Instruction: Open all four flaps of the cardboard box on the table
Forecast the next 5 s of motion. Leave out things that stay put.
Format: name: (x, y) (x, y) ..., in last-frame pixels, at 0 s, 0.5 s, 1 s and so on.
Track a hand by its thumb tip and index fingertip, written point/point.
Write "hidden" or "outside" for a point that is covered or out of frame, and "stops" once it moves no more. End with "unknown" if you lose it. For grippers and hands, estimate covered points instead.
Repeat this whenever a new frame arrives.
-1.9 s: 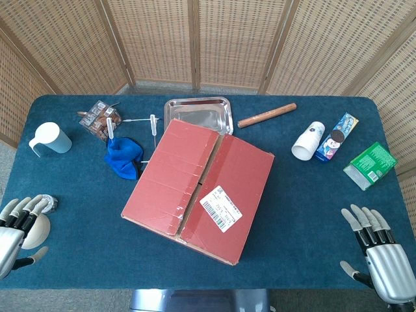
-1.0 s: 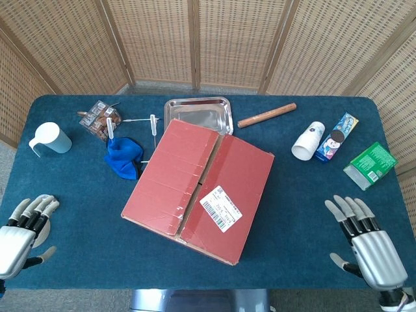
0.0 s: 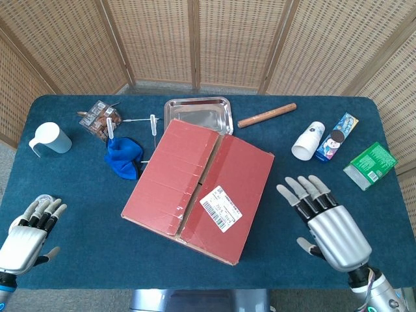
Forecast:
right hand: (298, 239)/(278, 187) (271, 247)/(241, 201) (253, 259)/(214, 220) (235, 260)/(190, 227) (217, 262)/(172, 232) (202, 261)/(157, 234) (192, 256)/(148, 234) (186, 254)/(142, 234) (185, 251)/(140, 233) stops

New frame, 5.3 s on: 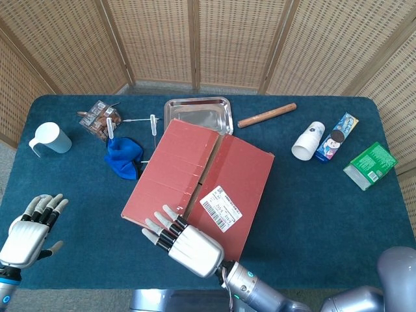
left hand: (62, 242)/(68, 200) (63, 243)/(68, 202) (64, 245)/(70, 203) (67, 247)/(74, 206) (69, 248)/(77, 207) (69, 248)/(77, 207) (69, 248)/(77, 207) (68, 247)/(77, 207) (68, 247)/(77, 207) (69, 247)/(77, 207) (68, 244)/(75, 203)
right hand: (187, 246)/(143, 230) (192, 241)/(148, 228) (202, 238)/(156, 226) (219, 237)/(170, 221) (231, 237)/(180, 219) (238, 235)/(186, 217) (243, 231)/(191, 212) (254, 223)/(207, 202) (265, 220)/(221, 196) (265, 223)/(225, 195) (270, 221)/(235, 184)

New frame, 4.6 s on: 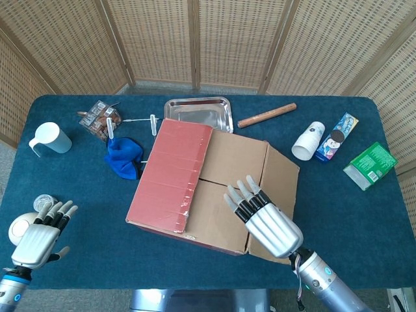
left hand: (69, 247)/(77, 207) (68, 243)/(74, 202) (69, 234)/(72, 192) (92, 217)/(102, 177) (133, 211)/(159, 184) (162, 224)/(196, 204) (187, 243)/(217, 217) (200, 248)/(226, 221) (207, 246)/(229, 221) (203, 237)/(220, 212) (193, 227)/(207, 199)
right hand: (265, 224)/(225, 195) (271, 220)/(238, 181) (310, 212)/(294, 169) (352, 228)/(356, 181) (368, 234)/(382, 185) (371, 232)/(389, 184) (373, 232)/(391, 183) (374, 231)/(395, 183) (375, 230)/(397, 182) (377, 229)/(400, 181) (379, 229)/(404, 181)

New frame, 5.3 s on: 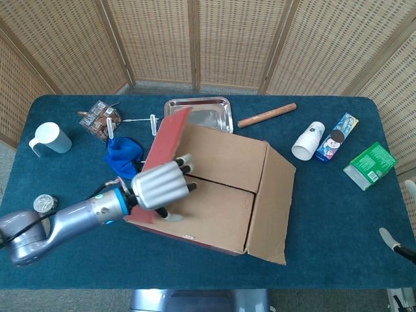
left hand: (182, 218)/(195, 186) (145, 205)/(152, 170) (113, 200)/(115, 166) (103, 202)/(101, 172) (112, 191)/(120, 153) (140, 181)/(164, 143) (168, 179)/(196, 147) (182, 176)/(209, 144) (188, 170)/(215, 138) (194, 156)/(222, 122) (204, 134)/(234, 98)
right hand: (380, 229)/(406, 181) (376, 231)/(399, 183) (371, 232)/(392, 184) (369, 233)/(388, 186) stops

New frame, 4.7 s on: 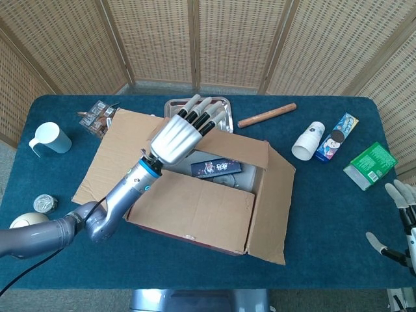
left hand: (196, 148)/(225, 113) (210, 125)/(240, 87) (204, 116)/(234, 79) (196, 107)/(226, 70) (187, 100)/(215, 61) (190, 102)/(217, 64) (193, 109)/(220, 70) (187, 140)/(207, 109) (177, 170)/(197, 148) (193, 182)/(203, 162) (192, 186)/(201, 169)
right hand: (367, 233)/(386, 185) (368, 233)/(389, 184) (367, 233)/(388, 184) (366, 233)/(386, 184) (365, 234)/(384, 185) (366, 233)/(386, 184) (365, 233)/(383, 184) (362, 234)/(378, 185) stops

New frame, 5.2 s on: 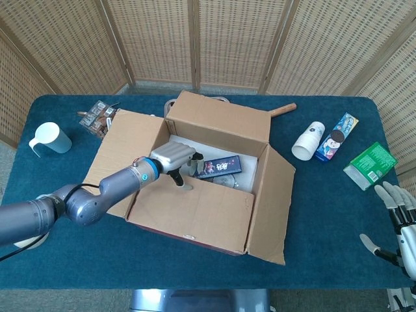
left hand: (192, 188)/(200, 172) (188, 186)/(192, 171) (190, 180)/(186, 168) (196, 175)/(185, 166) (201, 172)/(187, 168) (204, 176)/(188, 173) (208, 183)/(193, 179) (212, 180)/(196, 184) (210, 176)/(197, 189) (207, 179)/(196, 199) (207, 185)/(198, 205)
right hand: (361, 235)/(376, 187) (360, 236)/(374, 187) (358, 237)/(372, 188) (356, 238)/(370, 188) (355, 240)/(369, 188) (355, 240)/(369, 188) (355, 239)/(368, 187) (352, 241)/(364, 188) (350, 241)/(361, 189) stops

